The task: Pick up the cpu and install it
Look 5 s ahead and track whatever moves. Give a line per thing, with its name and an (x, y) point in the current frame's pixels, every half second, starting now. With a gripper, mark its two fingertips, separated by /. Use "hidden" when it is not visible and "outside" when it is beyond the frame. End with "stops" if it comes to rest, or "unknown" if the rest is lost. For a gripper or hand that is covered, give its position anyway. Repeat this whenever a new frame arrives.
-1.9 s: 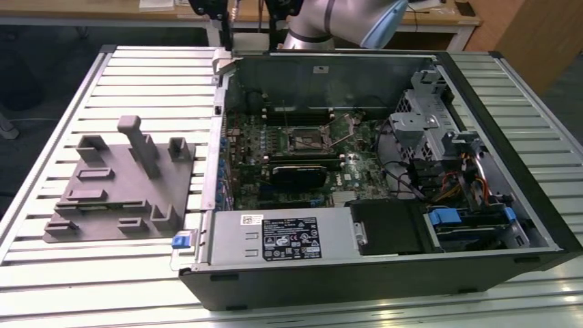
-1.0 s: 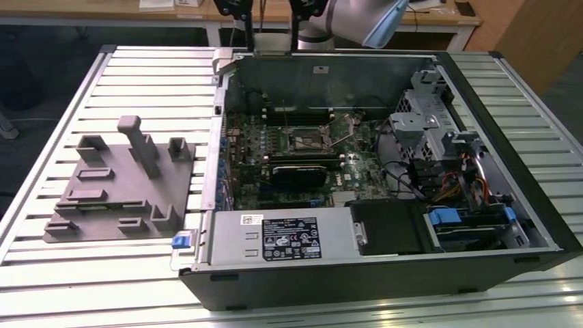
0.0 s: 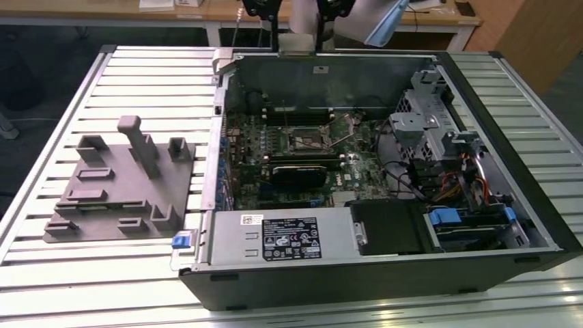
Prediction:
silver square CPU: (296, 44) (307, 44) (317, 44) (329, 45) (340, 45) (350, 45) (362, 45) (368, 45) (371, 48) (369, 53) (368, 58)
gripper: (313, 60)/(278, 60) (324, 59)/(289, 60) (333, 59)/(299, 60) (344, 59)/(309, 60) (353, 59)/(319, 60) (364, 59)/(330, 60) (374, 59)/(340, 59) (383, 59)/(350, 60) (384, 60)/(350, 60) (382, 66)/(349, 66) (380, 71)/(348, 72)

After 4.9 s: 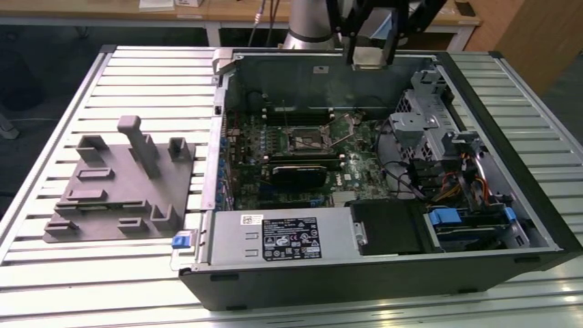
silver square CPU: (368, 57) (366, 63) (365, 68) (363, 75) (362, 80) (360, 85) (359, 91) (357, 96) (356, 101) (352, 106) (346, 108)
gripper: (380, 70)/(348, 71) (378, 76)/(347, 76) (377, 81)/(345, 82) (375, 86)/(344, 87) (373, 91)/(343, 92) (372, 96)/(342, 97) (370, 101)/(341, 101) (369, 105)/(340, 106) (367, 111)/(339, 111) (363, 114)/(335, 115) (357, 116)/(329, 117)

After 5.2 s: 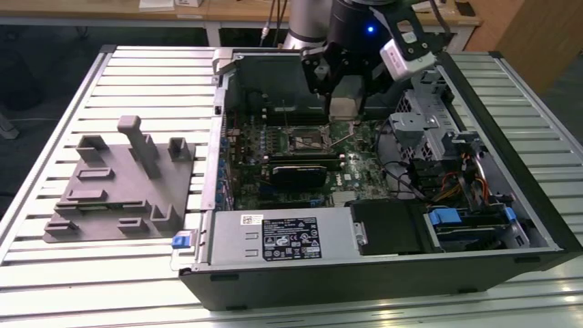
silver square CPU: (343, 108) (338, 109) (333, 110) (329, 110) (325, 111) (322, 111) (319, 112) (317, 113) (316, 115) (315, 118) (314, 121)
gripper: (355, 117)/(327, 118) (349, 118)/(322, 118) (344, 118)/(318, 119) (340, 119)/(314, 119) (336, 119)/(311, 119) (333, 119)/(308, 119) (331, 119)/(307, 120) (328, 120)/(305, 120) (327, 122)/(303, 123) (326, 125)/(303, 125) (325, 128)/(302, 128)

